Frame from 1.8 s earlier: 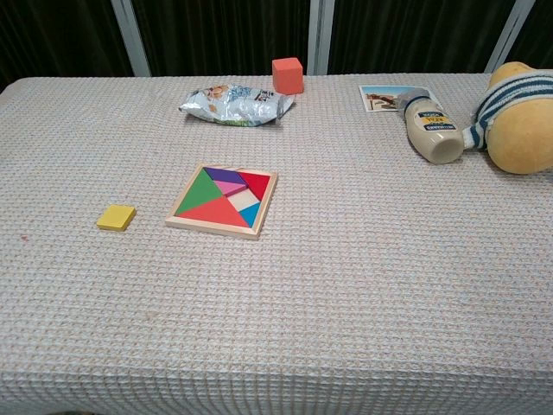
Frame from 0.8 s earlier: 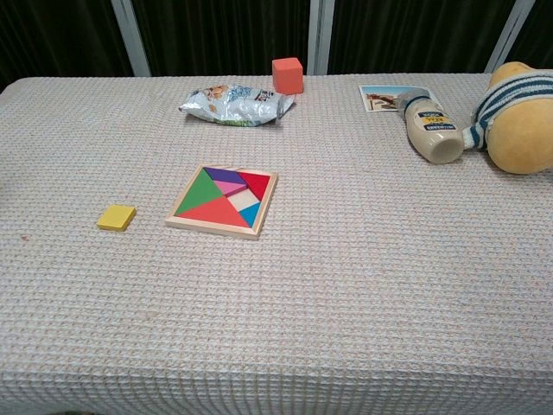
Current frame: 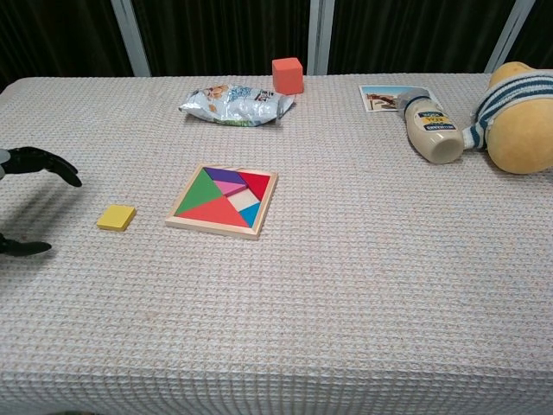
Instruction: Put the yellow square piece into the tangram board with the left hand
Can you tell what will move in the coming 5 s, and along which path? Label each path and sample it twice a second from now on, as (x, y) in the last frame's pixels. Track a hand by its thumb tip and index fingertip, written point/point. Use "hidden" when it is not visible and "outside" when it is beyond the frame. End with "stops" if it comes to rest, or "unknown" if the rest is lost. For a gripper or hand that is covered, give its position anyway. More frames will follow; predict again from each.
yellow square piece: (117, 218) (117, 218) (117, 218) (117, 218) (116, 218) (115, 219) (119, 214) (150, 193) (200, 185) (232, 187) (242, 188)
left robot hand: (50, 246)/(80, 185) (81, 241)/(110, 183) (95, 239)/(121, 190) (105, 237)/(128, 197) (108, 234)/(126, 204) (109, 233)/(124, 206) (113, 227)/(126, 201) (144, 205)/(156, 181) (193, 196)/(207, 173) (222, 196)/(241, 176) (231, 195)/(253, 179)

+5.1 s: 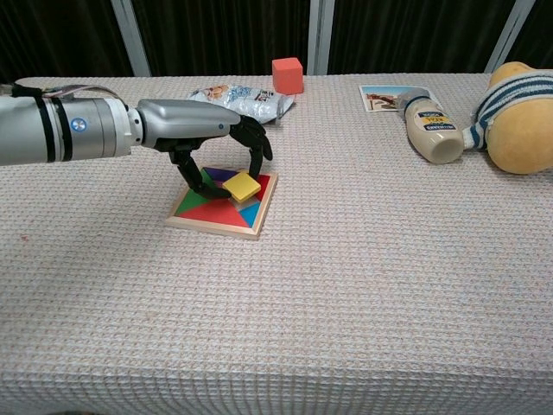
yellow square piece: (241, 187) (241, 194) (241, 190) (237, 192) (235, 194) (235, 196) (235, 196) (235, 196) (235, 196) (239, 200) (239, 200)
left robot hand: (230, 195)/(252, 178) (228, 200)/(254, 184) (229, 196)/(253, 182) (225, 199)/(250, 183) (223, 202)/(247, 185) (219, 199)/(257, 177) (206, 176)/(251, 139) (218, 177)/(262, 135) (226, 184)/(268, 144) (229, 190)/(273, 149) (230, 180)/(274, 135)

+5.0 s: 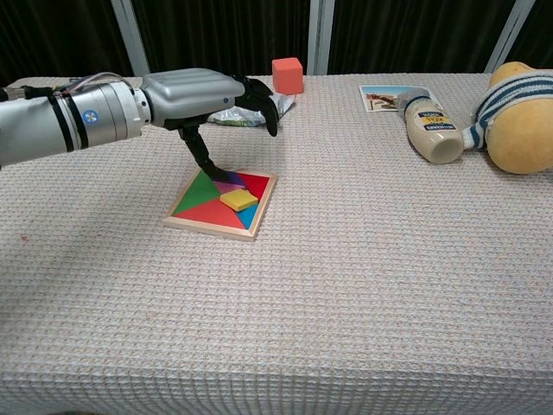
left robot hand: (230, 180)/(274, 135) (216, 194)/(264, 144) (212, 203)/(257, 151) (218, 200)/(260, 149) (223, 200)/(266, 149) (226, 199)/(268, 147) (161, 172)/(201, 117) (197, 167)/(233, 107) (223, 179)/(260, 122) (238, 190)/(271, 134) (238, 195)/(271, 141)

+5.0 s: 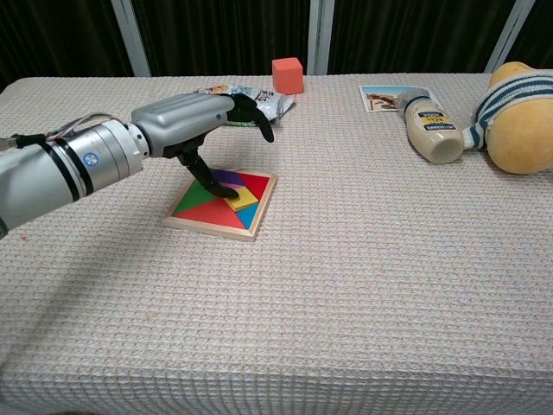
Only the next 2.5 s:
left robot hand: (238, 195)/(271, 141) (219, 192)/(256, 135) (225, 203)/(261, 149) (232, 202)/(270, 144) (211, 184)/(249, 123) (172, 152)/(205, 85)

